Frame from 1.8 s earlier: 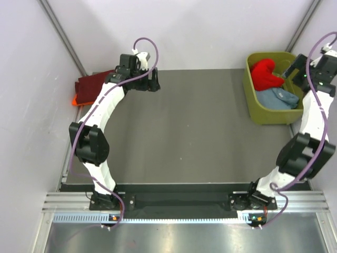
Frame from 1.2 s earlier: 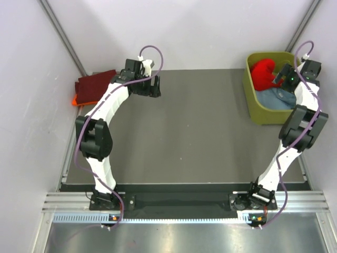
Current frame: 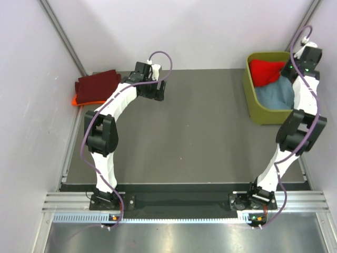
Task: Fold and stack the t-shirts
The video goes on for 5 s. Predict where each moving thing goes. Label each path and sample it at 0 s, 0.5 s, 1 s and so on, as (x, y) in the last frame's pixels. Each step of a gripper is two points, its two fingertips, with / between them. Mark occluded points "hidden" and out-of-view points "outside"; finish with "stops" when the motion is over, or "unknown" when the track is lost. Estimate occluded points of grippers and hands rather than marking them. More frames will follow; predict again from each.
red t-shirt: (266, 72) (271, 72) (272, 84) (271, 87) (270, 78) (233, 81) (188, 99) (176, 108) (176, 109) (177, 108) (169, 99)
robot's left gripper: (150, 96)/(163, 99) (153, 96)/(166, 98) (154, 98)/(166, 100) (152, 98)/(165, 100) (152, 97)/(166, 100) (151, 90)/(166, 92) (146, 87)/(162, 89) (147, 104)/(162, 105) (141, 111)/(153, 110) (153, 106)/(153, 106) (148, 57)/(148, 57)
robot's right gripper: (281, 71)/(282, 72) (293, 60)/(294, 60) (273, 77)/(284, 82) (262, 88)/(267, 89) (275, 71)/(275, 71) (264, 39)/(265, 39) (215, 68)/(224, 70) (218, 89)/(229, 93) (219, 89)/(230, 91) (217, 93)/(229, 95) (213, 91)/(225, 92)

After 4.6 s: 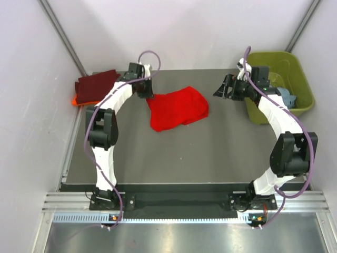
red t-shirt: (177, 108) (166, 96) (163, 93) (183, 108) (187, 110) (189, 111) stops
robot's left gripper: (154, 98)/(154, 98) (142, 47)/(142, 47) (189, 58)/(189, 58) (217, 89)/(217, 89) (225, 100)/(235, 103) (179, 85)/(189, 87) (162, 102)/(172, 103) (157, 99)/(167, 99) stops
robot's right gripper: (214, 95)/(226, 96) (213, 91)/(226, 92) (223, 87)/(236, 89) (239, 82)/(253, 86) (244, 82)/(258, 87) (216, 90)/(227, 88) (191, 91)/(199, 86) (182, 108)/(188, 103) (185, 101)/(191, 96) (185, 99)/(191, 94) (186, 102)/(189, 99)

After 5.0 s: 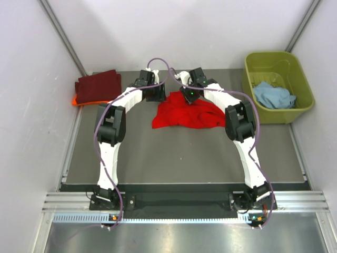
red t-shirt: (191, 112) (191, 112) (192, 110) (192, 109) (192, 107) (186, 96) (180, 104) (183, 110) (185, 114) stops
robot's left gripper: (158, 100)/(166, 100) (161, 96)/(166, 96) (160, 94)/(166, 94) (163, 98)/(168, 98) (163, 96)/(163, 96) (146, 65)/(146, 65) (137, 80)/(137, 80) (145, 111)/(145, 111) (134, 101)/(141, 101) (127, 118)/(132, 115) (131, 122)/(135, 118)
robot's right gripper: (186, 102)/(189, 100) (189, 100)/(189, 100) (195, 84)/(195, 84) (197, 82)/(197, 82) (203, 79)/(203, 79) (234, 64)/(234, 64) (241, 70)/(241, 70) (224, 82)/(224, 82) (217, 79)/(217, 78) stops

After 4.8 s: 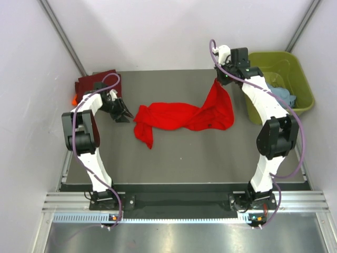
red t-shirt: (185, 114) (185, 114) (185, 114) (185, 114) (185, 110) (198, 102) (247, 122) (250, 135) (230, 117) (186, 125) (175, 137)
robot's left gripper: (130, 121)/(134, 118) (133, 119)/(135, 116) (134, 121)/(136, 118) (135, 120)/(135, 120) (130, 97)/(130, 97) (118, 76)/(118, 76) (103, 79)/(103, 79) (135, 117)/(138, 115) (122, 92)/(125, 90) (122, 102)/(125, 101) (135, 117)/(138, 116)
robot's right gripper: (217, 80)/(218, 80) (219, 80)/(219, 80) (219, 80)/(219, 80) (218, 80)/(218, 80) (229, 71)/(229, 71) (273, 52)/(274, 52) (301, 80)/(301, 80) (276, 77)/(276, 77) (178, 52)/(178, 52) (237, 53)/(237, 53) (215, 97)/(215, 97)

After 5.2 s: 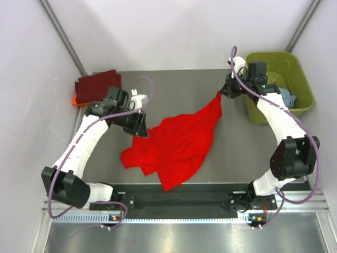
red t-shirt: (175, 144) (176, 140) (177, 138) (180, 134) (181, 129) stops
robot's left gripper: (145, 135)/(148, 136) (153, 151)/(156, 152) (162, 149)/(164, 150) (167, 132)/(170, 133) (163, 114)/(167, 116) (166, 143)/(168, 147) (174, 163)/(176, 168) (172, 170)/(174, 175) (172, 171)/(175, 177) (173, 168)/(175, 173) (175, 170)/(176, 173)
robot's right gripper: (221, 92)/(221, 92) (224, 77)/(224, 77) (224, 76)/(224, 76) (227, 77)/(227, 77) (241, 82)/(241, 82) stops

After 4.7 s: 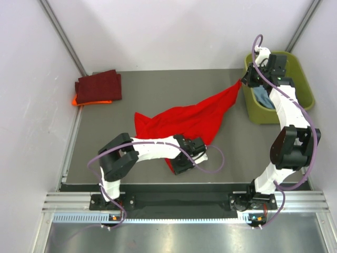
red t-shirt: (182, 129) (184, 128) (200, 116) (213, 108) (212, 105) (215, 110) (217, 126) (210, 141) (199, 143) (190, 137) (186, 125)
robot's left gripper: (174, 168)/(176, 174) (175, 170)/(175, 170) (167, 129)/(167, 129) (143, 80)/(143, 80) (117, 50)/(117, 50) (115, 67)/(115, 67) (107, 64)/(107, 64) (103, 70)/(103, 70) (130, 104)/(130, 104) (133, 89)/(133, 89) (131, 82)/(131, 82)
robot's right gripper: (242, 81)/(242, 81) (244, 80)/(244, 80) (255, 70)/(255, 70) (284, 62)/(284, 62) (291, 65)/(291, 65) (305, 69)/(305, 69) outside outside (261, 66)/(261, 66) (223, 75)/(223, 75) (223, 62)/(223, 62)

